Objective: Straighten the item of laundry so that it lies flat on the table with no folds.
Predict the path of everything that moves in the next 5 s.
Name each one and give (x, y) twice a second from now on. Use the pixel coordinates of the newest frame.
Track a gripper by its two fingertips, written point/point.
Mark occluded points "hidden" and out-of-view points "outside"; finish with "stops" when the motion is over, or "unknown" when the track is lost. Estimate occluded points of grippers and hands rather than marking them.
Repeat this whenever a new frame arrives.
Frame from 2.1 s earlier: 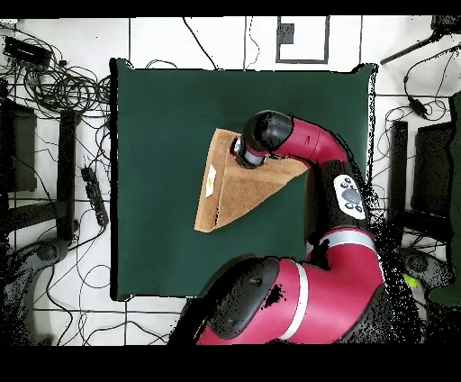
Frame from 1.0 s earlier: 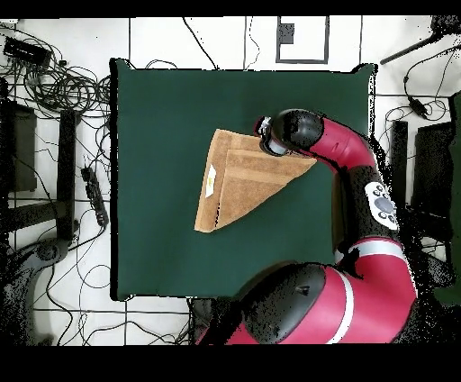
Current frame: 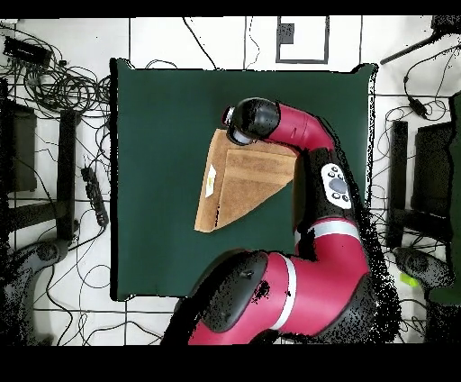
gripper: (237, 123)/(237, 123) (237, 122)/(237, 122) (225, 115)/(237, 121) (225, 115)/(237, 120) (222, 110)/(234, 116) (215, 104)/(228, 111) (208, 120)/(222, 127) (216, 130)/(229, 136) (216, 140)/(229, 145) (214, 146)/(227, 151) (224, 144)/(236, 150)

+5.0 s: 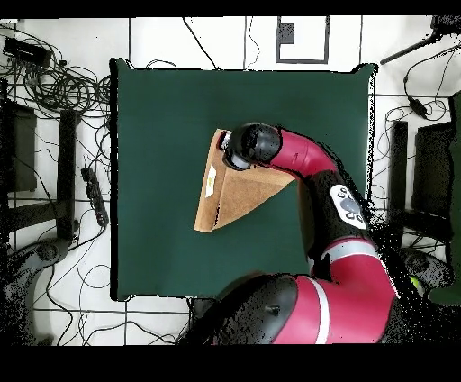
gripper: (226, 144)/(238, 150) (231, 137)/(243, 143) (225, 135)/(238, 141) (229, 127)/(242, 133) (233, 119)/(245, 126) (227, 127)/(239, 133) (218, 147)/(230, 152) (215, 160)/(227, 165) (227, 166)/(239, 170) (235, 169)/(248, 172) (218, 170)/(231, 173)

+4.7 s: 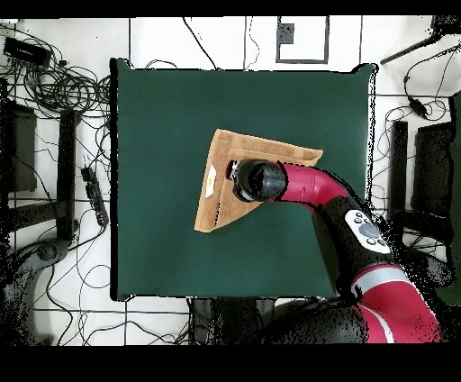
gripper: (233, 169)/(246, 172) (215, 170)/(228, 174) (211, 169)/(224, 172) (211, 169)/(224, 172) (213, 171)/(226, 174) (220, 179)/(233, 180) (227, 183)/(240, 183) (227, 182)/(240, 183) (228, 180)/(241, 182) (225, 180)/(238, 182) (224, 179)/(237, 181)

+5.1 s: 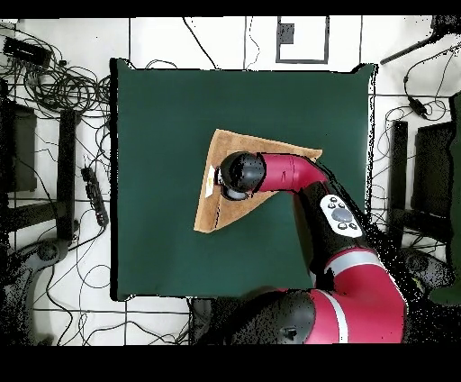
gripper: (224, 179)/(237, 181) (224, 179)/(237, 181) (223, 179)/(236, 181) (222, 178)/(235, 180) (220, 177)/(233, 179) (218, 175)/(231, 177) (215, 174)/(228, 177) stops

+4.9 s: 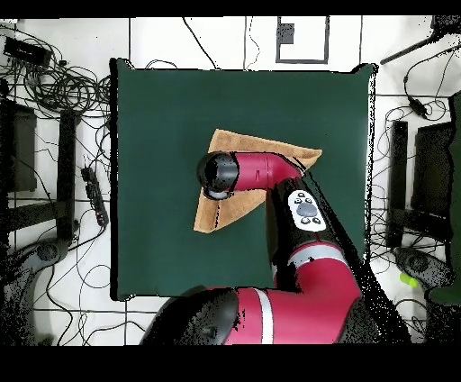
gripper: (213, 177)/(226, 179) (214, 178)/(227, 179) (215, 178)/(228, 180) (216, 179)/(229, 180) (226, 180)/(226, 180) (227, 181)/(227, 181) (224, 181)/(224, 181) (225, 180)/(225, 180) (224, 180)/(229, 180) stops

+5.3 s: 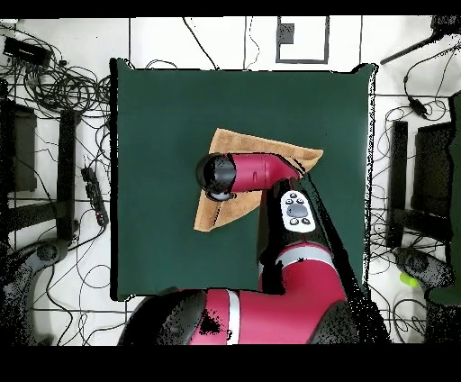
tan towel: (248, 173) (248, 173) (248, 173) (248, 173) (248, 173) (249, 173) (251, 174) (255, 175) (259, 176) (265, 179) (269, 182)
gripper: (221, 179)/(234, 180) (224, 178)/(232, 179) (229, 179)/(229, 179) (229, 179)/(229, 179) (230, 179)/(230, 179) (232, 179)/(232, 179) (239, 179)/(239, 179) (253, 182)/(253, 182) (268, 188)/(268, 188) (280, 197)/(280, 197) (296, 217)/(296, 217)

